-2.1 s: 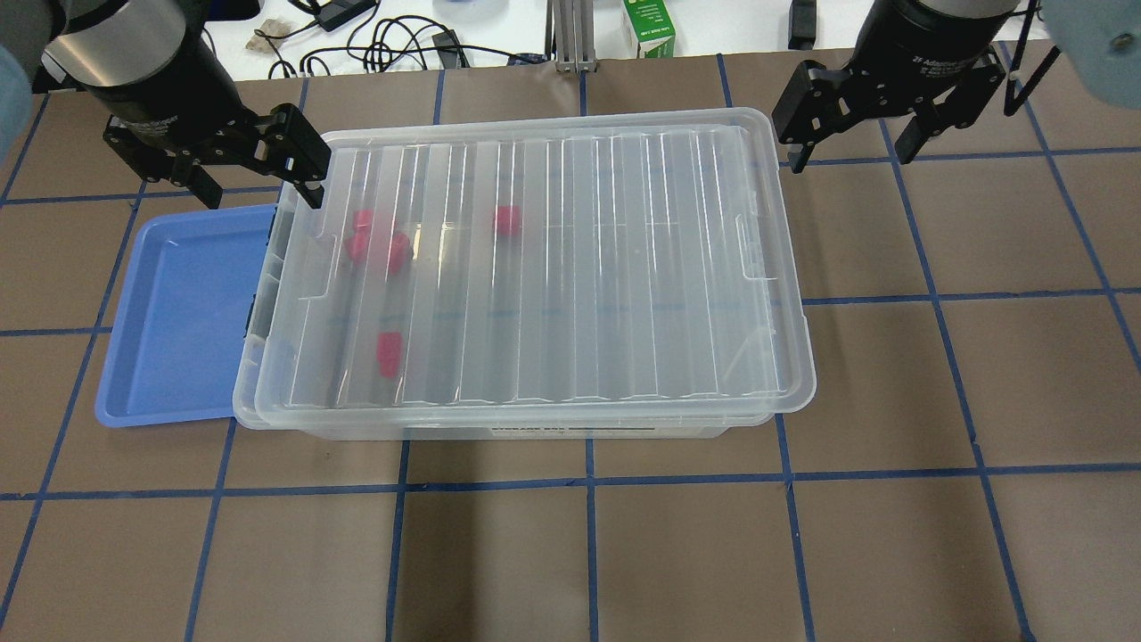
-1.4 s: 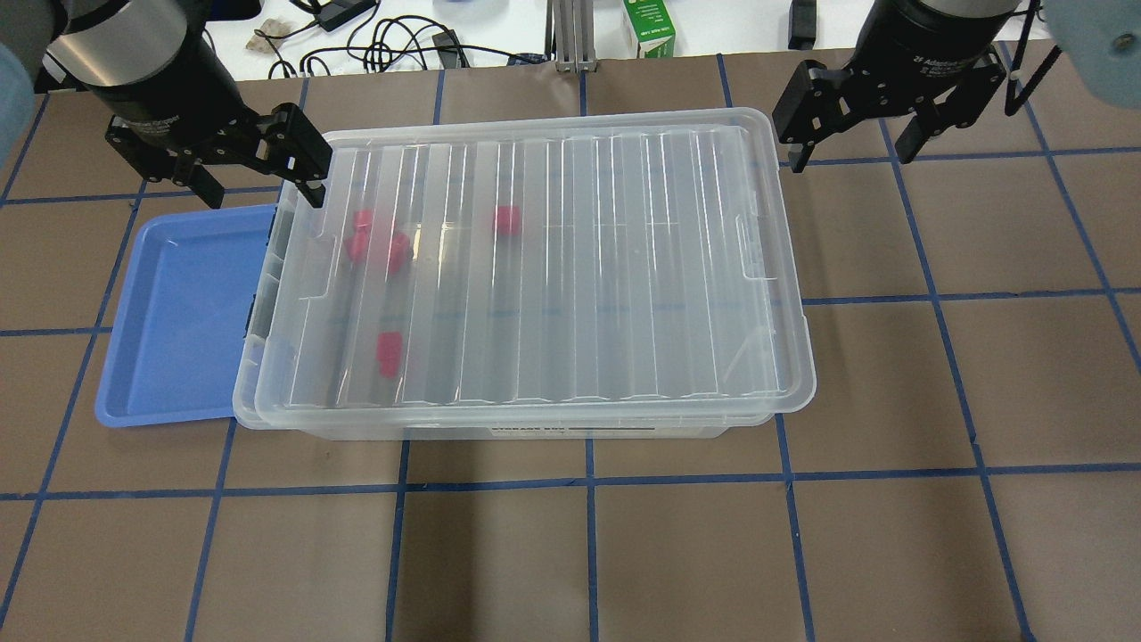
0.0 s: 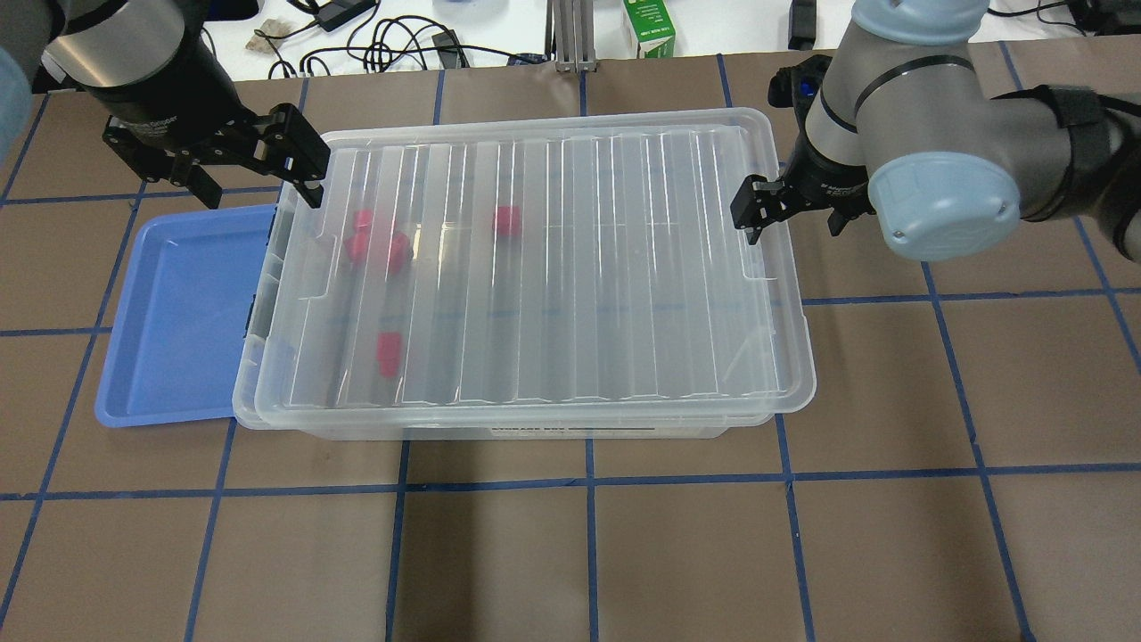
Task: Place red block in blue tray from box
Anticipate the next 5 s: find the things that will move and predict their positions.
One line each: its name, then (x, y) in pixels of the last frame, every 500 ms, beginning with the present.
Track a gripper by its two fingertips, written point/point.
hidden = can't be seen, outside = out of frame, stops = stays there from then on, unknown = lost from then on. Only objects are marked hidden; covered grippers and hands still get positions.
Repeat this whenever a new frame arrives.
clear plastic lid: (537, 262) (548, 262) (608, 260) (657, 258) (679, 256) (695, 255) stops
robot's left gripper: (224, 203)/(317, 200) (225, 201)/(317, 199) (223, 199)/(315, 197) (222, 200)/(314, 197) (222, 200)/(315, 198) (222, 201)/(315, 199) (240, 221)/(329, 218) (299, 266)/(374, 263) (327, 298)/(396, 290) (339, 332)/(406, 321) (349, 354)/(415, 342)
robot's right gripper: (754, 235)/(828, 228) (778, 233)/(852, 228) (848, 226)/(925, 227) (890, 220)/(969, 225) (929, 219)/(1010, 224) (939, 205)/(1023, 211) (908, 143)/(1008, 144) (771, 165)/(870, 165) (758, 170)/(857, 170) stops

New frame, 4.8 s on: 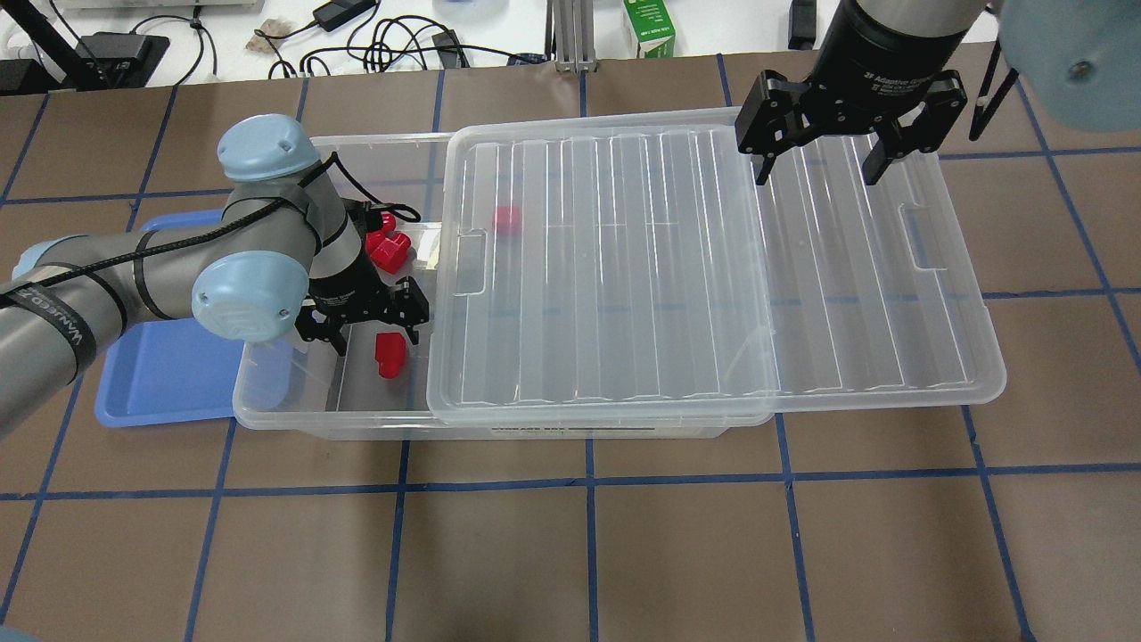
red block: (389, 353) (389, 353) (389, 353) (383, 343) (360, 303) (337, 262) (279, 257) (209, 264) (162, 273) (183, 287) (204, 302)
robot's left gripper: (348, 350)/(413, 338) (351, 360)/(415, 348) (355, 371)/(419, 359) (367, 371)/(414, 363) (371, 349)/(395, 346) (343, 291)/(369, 288) (257, 235)/(286, 234) (130, 263)/(156, 260) (161, 293)/(182, 290) (179, 312)/(208, 308) (139, 271)/(198, 263)
robot's right gripper: (760, 170)/(859, 171) (758, 172)/(857, 172) (759, 173)/(858, 173) (764, 173)/(863, 172) (765, 173)/(864, 173) (764, 174)/(863, 173) (766, 174)/(865, 173) (764, 175)/(863, 175) (764, 176)/(863, 176) (788, 168)/(888, 167) (955, 151)/(1054, 148)

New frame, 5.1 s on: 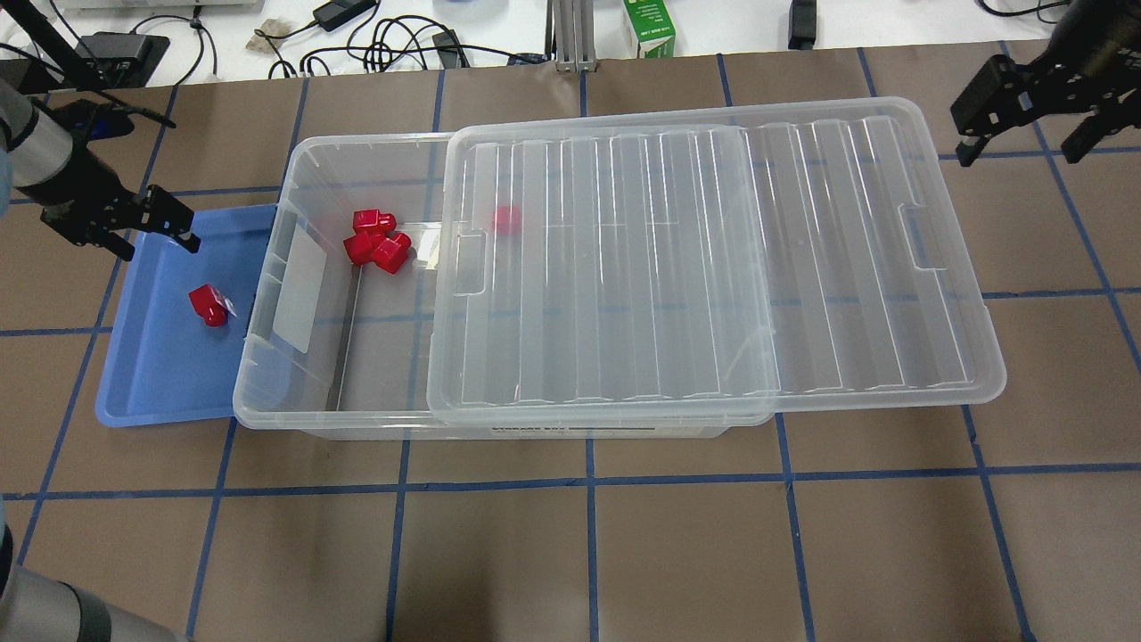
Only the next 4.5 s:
clear plastic lid: (699, 255) (699, 255) (699, 255) (698, 256) (663, 258) (592, 261) (539, 265) (521, 266) stops
robot's left gripper: (133, 250)/(196, 241) (182, 183)/(261, 177) (248, 172)/(336, 173) (261, 168)/(351, 170) (248, 180)/(339, 181) (236, 184)/(329, 184) (222, 184)/(315, 182) (225, 187)/(317, 184) stops
robot's right gripper: (982, 155)/(1078, 150) (1006, 205)/(1090, 197) (988, 243)/(1071, 235) (973, 250)/(1054, 243) (923, 257)/(999, 250) (852, 259)/(926, 249) (790, 263)/(862, 252) (796, 235)/(871, 221) (795, 195)/(891, 188) (777, 206)/(876, 201)

